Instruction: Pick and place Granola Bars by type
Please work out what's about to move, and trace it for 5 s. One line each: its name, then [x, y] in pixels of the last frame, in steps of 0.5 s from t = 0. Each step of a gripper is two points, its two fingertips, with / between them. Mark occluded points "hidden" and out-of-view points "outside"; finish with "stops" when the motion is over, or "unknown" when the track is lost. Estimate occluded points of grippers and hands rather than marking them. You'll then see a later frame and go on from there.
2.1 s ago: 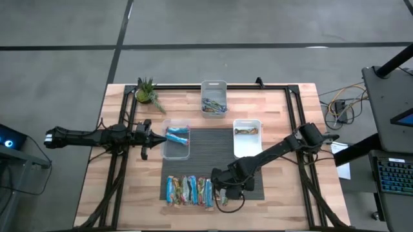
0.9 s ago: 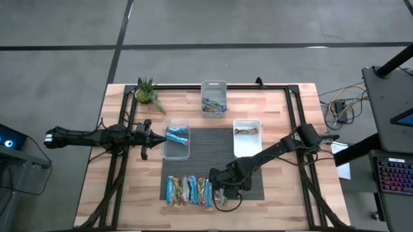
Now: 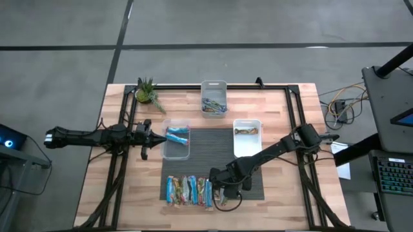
green and red granola bar: [223, 192] [221, 190] [216, 179] [217, 166] [208, 154] [199, 142] [184, 134] [176, 128] [172, 129] [172, 132] [177, 133]
robot's right gripper: [226, 184]/[224, 184] [224, 183]/[223, 182] [221, 173]/[220, 172] [227, 161]/[226, 160] [218, 146]/[217, 145] [211, 138]/[210, 137] [193, 132]/[193, 131] [185, 127]/[185, 126] [180, 130]/[180, 128] [178, 132]/[178, 131] [177, 128]/[177, 127]

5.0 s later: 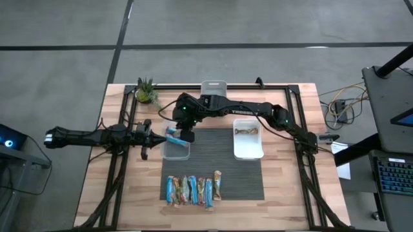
robot's right gripper: [177, 128]/[177, 127] [177, 128]/[177, 127] [180, 132]/[180, 127] [189, 134]/[187, 127] [192, 133]/[191, 127] [192, 132]/[191, 125] [190, 131]/[189, 127] [189, 130]/[189, 129] [186, 127]/[186, 126] [181, 125]/[181, 124] [179, 129]/[178, 127]

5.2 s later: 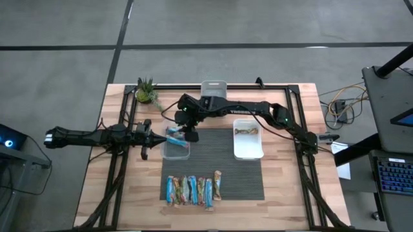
robot's right gripper: [179, 131]/[179, 127] [183, 133]/[182, 127] [188, 136]/[186, 129] [190, 137]/[188, 130] [190, 137]/[188, 132] [190, 136]/[190, 135] [187, 134]/[187, 133] [183, 131]/[182, 130] [179, 133]/[178, 130] [180, 136]/[179, 128] [186, 130]/[186, 130]

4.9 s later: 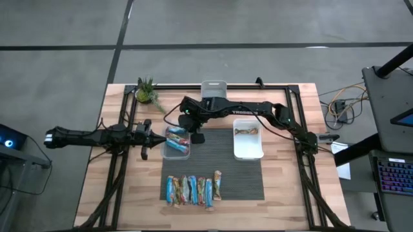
robot's right gripper: [185, 131]/[185, 130] [189, 129]/[189, 129] [199, 131]/[199, 131] [216, 137]/[216, 137] [223, 158]/[223, 158] [239, 183]/[235, 179] [247, 189]/[238, 179] [242, 190]/[232, 184] [231, 192]/[221, 187] [226, 190]/[216, 187] [223, 183]/[213, 180]

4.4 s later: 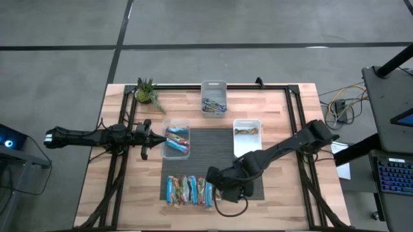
tan granola bar: [217, 186] [217, 186] [217, 186] [217, 186] [217, 186] [217, 186] [217, 186] [216, 186] [218, 183] [235, 172] [246, 153]
robot's right gripper: [227, 191]/[217, 187] [223, 184]/[214, 181] [222, 182]/[213, 179] [222, 180]/[213, 177] [223, 178]/[214, 175] [221, 180]/[216, 178] [220, 180]/[218, 179] [219, 179]/[217, 179] [221, 175]/[219, 174] [240, 165]/[238, 163] [255, 149]/[254, 147]

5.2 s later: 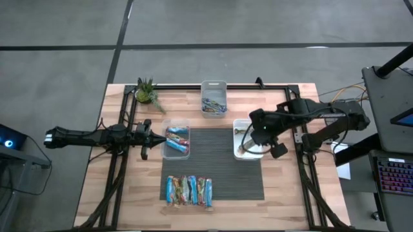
tan granola bar: [248, 144] [247, 131] [246, 131] [246, 131] [245, 133] [245, 134] [245, 136] [246, 139] stops
robot's right gripper: [257, 142]/[256, 140] [256, 131]/[255, 129] [255, 130]/[255, 128] [254, 132]/[254, 131] [256, 136]/[256, 134] [254, 138]/[254, 136] [253, 140]/[253, 138] [252, 141]/[252, 139] [252, 142]/[252, 138] [250, 135]/[250, 135] [252, 133]/[252, 133]

